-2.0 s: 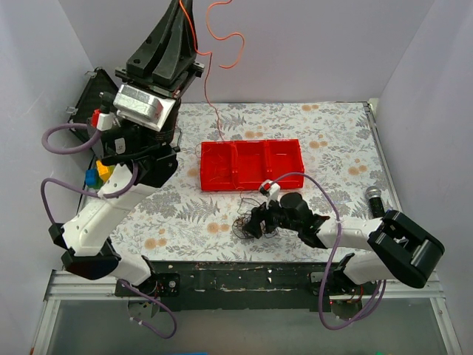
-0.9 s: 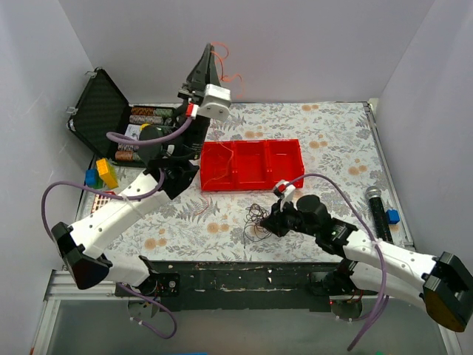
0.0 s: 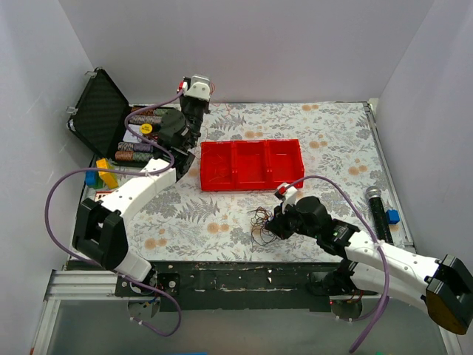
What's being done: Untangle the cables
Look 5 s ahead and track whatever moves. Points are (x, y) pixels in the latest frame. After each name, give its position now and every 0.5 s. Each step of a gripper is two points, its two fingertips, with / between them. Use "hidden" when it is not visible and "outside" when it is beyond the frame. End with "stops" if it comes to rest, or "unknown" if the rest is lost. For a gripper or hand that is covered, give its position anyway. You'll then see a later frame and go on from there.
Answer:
thin orange cable: (211, 111) (207, 85) (207, 74) (207, 59) (211, 99) (211, 132) (215, 148) (216, 161) hidden hidden (214, 164)
robot's left gripper: (201, 76)/(203, 76) (192, 44)/(194, 45) (192, 39)/(194, 39) outside (200, 50)/(202, 50) (202, 75)/(203, 75) (199, 105)/(200, 106) (214, 130)/(215, 131) (211, 134)/(212, 135) (216, 138)/(229, 146) (190, 123)/(215, 131)

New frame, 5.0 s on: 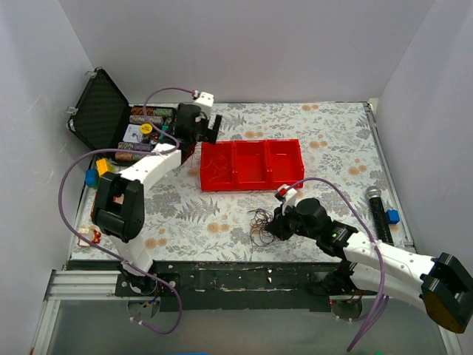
robot's left gripper: (187, 123)/(212, 131) (186, 142)/(207, 144) (193, 149)/(201, 149) (193, 150)/(204, 150) (190, 147)/(200, 147) (180, 149)/(190, 149) (189, 152)/(192, 152) (186, 154)/(194, 155) (190, 153)/(192, 153) (192, 153)/(192, 153) (199, 138)/(200, 138)

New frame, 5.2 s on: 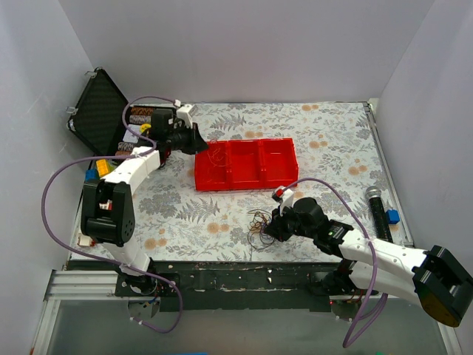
thin orange cable: (215, 154) (213, 160) (212, 168) (211, 169) (211, 169) hidden hidden hidden (211, 169) stops
thin brown cable: (260, 226) (260, 226) (260, 226) (260, 224) (261, 221) (260, 220) (258, 222) (253, 219) (247, 213) (246, 189) (244, 149)
long black cable: (261, 231) (261, 231) (261, 231) (262, 230) (262, 226) (261, 226) (259, 228) (255, 227) (250, 222) (253, 219) (257, 216)
thin purple cable: (263, 226) (263, 226) (263, 226) (264, 225) (264, 222) (264, 221) (261, 222) (257, 221) (254, 217) (258, 219) (264, 220)
short black cable: (265, 232) (265, 232) (265, 232) (266, 231) (266, 229) (266, 228) (264, 229) (260, 229) (257, 227) (260, 227) (264, 227)
robot's left gripper: (208, 147)/(209, 147) (200, 147)/(201, 148) (208, 155)/(219, 162) (204, 143)/(225, 157) (226, 145)/(242, 166) (250, 190)/(252, 214) (254, 202)/(253, 214) (251, 209)/(251, 210) (238, 202)/(238, 203) (232, 197)/(233, 198) (234, 142)/(235, 143)
robot's right gripper: (264, 229)/(264, 229) (264, 229)/(264, 229) (264, 228)/(264, 228) (265, 227)/(265, 227) (264, 222)/(264, 222) (263, 222)/(263, 222) (260, 223)/(260, 223) (257, 223)/(258, 222) (260, 223)/(273, 213) (259, 230)/(268, 224) (266, 229)/(266, 229)

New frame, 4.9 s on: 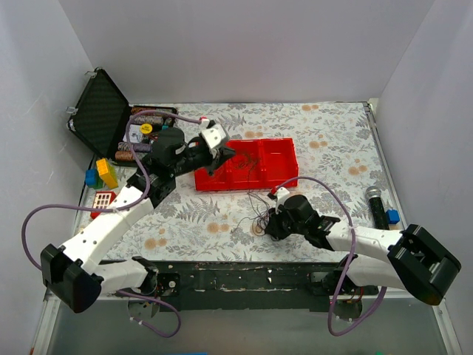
thin brown cable: (247, 165) (230, 85) (200, 11) (222, 75) (243, 128) (242, 158) (241, 163) (241, 163) (241, 163) hidden hidden
thin purple cable: (263, 220) (265, 219) (265, 221) (272, 220) (274, 218) (274, 218) (274, 218) (274, 218) (274, 218) (268, 214) (261, 209)
short black cable: (263, 227) (267, 227) (266, 228) (272, 226) (275, 228) (275, 228) (275, 228) (275, 228) (275, 228) (269, 226) (262, 225)
robot's left gripper: (235, 152)/(236, 153) (210, 64)/(212, 65) outside (205, 72)/(207, 73) (233, 124)/(234, 125) (239, 150)/(240, 150) (237, 141)/(253, 158) (250, 195)/(250, 218) (265, 187)/(265, 205) (267, 198)/(267, 199) (254, 176)/(254, 177)
robot's right gripper: (265, 230)/(266, 229) (269, 230)/(269, 230) (269, 228)/(269, 228) (274, 226)/(274, 226) (275, 223)/(275, 223) (276, 223)/(276, 223) (276, 223)/(276, 223) (277, 224)/(277, 224) (276, 226)/(276, 226) (272, 228)/(280, 224) (275, 223)/(287, 218)

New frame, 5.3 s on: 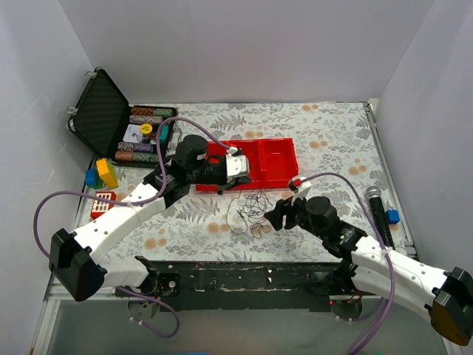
long black cable: (246, 212) (248, 208) (249, 205) (249, 202) (253, 175) (238, 122) (215, 89) (221, 96) (236, 123) (237, 135) (244, 134)
thin purple cable: (256, 206) (257, 203) (257, 200) (255, 198) (262, 178) (258, 158) (241, 183) (248, 194) (268, 213) (272, 215) (272, 214)
short black cable: (258, 224) (258, 219) (259, 214) (259, 211) (265, 211) (277, 211) (279, 218) stops
robot's left gripper: (252, 181)/(252, 182) (253, 178)/(254, 180) (257, 175)/(257, 177) (258, 171)/(258, 173) (254, 140)/(254, 142) (229, 75)/(230, 77) (193, 12)/(196, 14) (212, 38)/(214, 39) (229, 67)/(231, 69) (237, 75)/(239, 77) (241, 78)/(242, 80)
robot's right gripper: (265, 214)/(277, 207) (256, 214)/(268, 205) (257, 214)/(271, 206) (255, 204)/(257, 202) (269, 211)/(269, 211) (285, 221)/(285, 221) (284, 220)/(284, 220) (287, 212)/(290, 212) (260, 190)/(277, 179) (247, 196)/(260, 181) (245, 191)/(248, 187)

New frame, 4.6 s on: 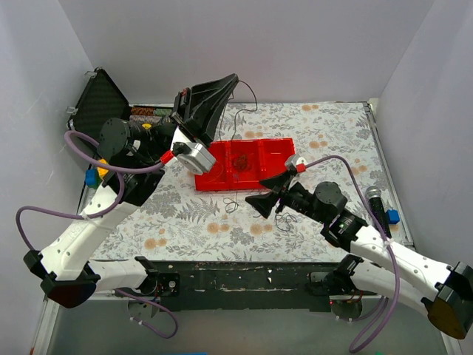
long black cable: (236, 137) (245, 133) (251, 81) (249, 92) (252, 110) (255, 123) (253, 137) (249, 154) (250, 166) (251, 169) (251, 169)
short black cable: (281, 217) (278, 216) (276, 218) (281, 187) (297, 181) (306, 177) (305, 174) (302, 162) (301, 147) (295, 138) (290, 135)
robot's left gripper: (238, 75)/(240, 77) (241, 78)/(243, 80) (231, 17)/(233, 18) (236, 49)/(237, 50) (249, 77)/(250, 78) (247, 98)/(248, 99) (244, 106)/(245, 106) (241, 122)/(242, 123) (248, 139)/(249, 140) (248, 146)/(249, 147) (241, 135)/(252, 151)
robot's right gripper: (246, 197)/(258, 181) (247, 189)/(247, 189) (261, 203)/(261, 203) (271, 165)/(271, 165) (287, 166)/(287, 166) (298, 164)/(298, 164) (296, 162)/(296, 162) (293, 151)/(293, 151) (295, 137)/(295, 137) (284, 136)/(284, 136) (276, 133)/(276, 133)

